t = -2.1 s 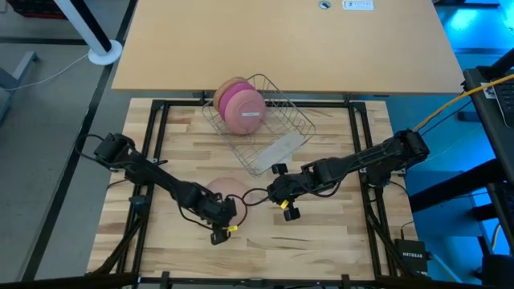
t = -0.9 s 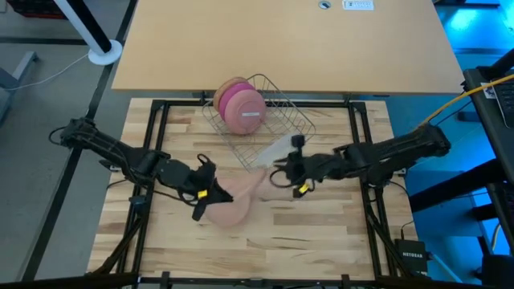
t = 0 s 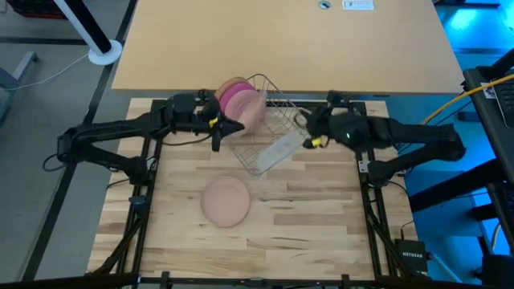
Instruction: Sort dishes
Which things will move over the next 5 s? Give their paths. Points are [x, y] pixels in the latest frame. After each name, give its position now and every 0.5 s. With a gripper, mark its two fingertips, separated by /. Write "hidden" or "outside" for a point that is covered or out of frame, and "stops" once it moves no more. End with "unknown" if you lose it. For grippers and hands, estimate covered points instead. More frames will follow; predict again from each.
light pink plate: [250, 113] [251, 115] [253, 117] [253, 119] [255, 120] [258, 120] [257, 121] [254, 117] [253, 114] stops
robot's left gripper: [243, 127]/[243, 127] [245, 118]/[245, 118] [250, 120]/[250, 120] [248, 122]/[248, 122] [250, 126]/[250, 126] [253, 122]/[253, 122] [251, 123]/[251, 123] [248, 115]/[248, 115] [240, 104]/[240, 104] [233, 120]/[233, 120] [230, 114]/[231, 115]
robot's right gripper: [302, 110]/[303, 107] [300, 96]/[301, 94] [295, 97]/[296, 95] [293, 100]/[294, 97] stops

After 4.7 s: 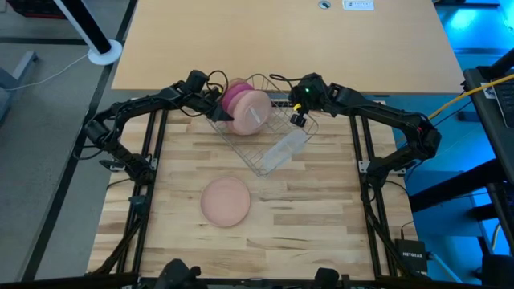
light pink plate: [226, 201] [226, 201] [226, 201] [226, 201] [225, 202] [226, 200] [228, 193] [229, 187] [231, 187] [233, 188] [240, 192]
robot's left gripper: [233, 119]/[233, 120] [224, 109]/[225, 109] [210, 148]/[211, 150] [214, 191]/[215, 195] [218, 214]/[219, 221] [214, 219]/[214, 228] [220, 209]/[221, 216] [223, 205]/[223, 210] [225, 206]/[225, 210] [227, 209]/[227, 209] [233, 206]/[233, 206]
robot's right gripper: [293, 101]/[295, 99] [295, 103]/[296, 100] [296, 105]/[297, 102] [295, 110]/[295, 108] [298, 114]/[299, 111] [298, 114]/[299, 111] [298, 114]/[299, 111] [298, 114]/[299, 111] [298, 114]/[299, 111] [298, 113]/[299, 110] [307, 101]/[308, 99]

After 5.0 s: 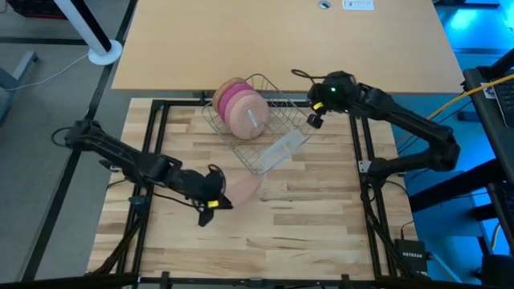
light pink plate: [240, 192] [253, 170] [257, 128] [251, 121] [256, 125] [255, 123] [251, 122] stops
robot's left gripper: [233, 206]/[233, 206] [238, 191]/[238, 191] [247, 148]/[247, 148] [240, 130]/[240, 130] [248, 129]/[248, 129] [247, 124]/[247, 124] [245, 115]/[245, 117] [239, 124]/[240, 126] [236, 109]/[238, 111] [237, 104]/[239, 108] [190, 113]/[191, 117]
robot's right gripper: [307, 101]/[308, 99] [318, 93]/[320, 90] [319, 93]/[320, 90] [318, 93]/[320, 90] [318, 93]/[320, 90] [318, 93]/[320, 90] [319, 93]/[320, 91] [319, 94]/[320, 92] [319, 95]/[321, 93] [318, 94]/[320, 91] [332, 109]/[333, 107]

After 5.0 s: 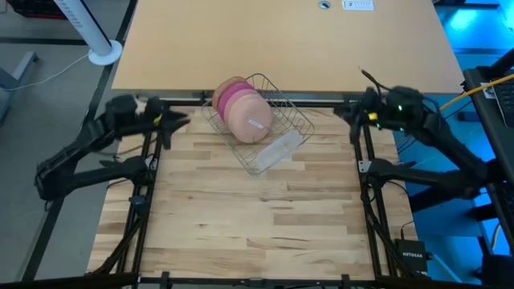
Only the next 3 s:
robot's left gripper: [190, 113]/[191, 117] [201, 144]/[201, 148] [204, 151]/[204, 155] stops
robot's right gripper: [332, 109]/[333, 107] [320, 135]/[320, 132] [311, 154]/[311, 152] [311, 154]/[312, 152] [312, 159]/[312, 156] [312, 159]/[312, 157] [314, 155]/[315, 152]

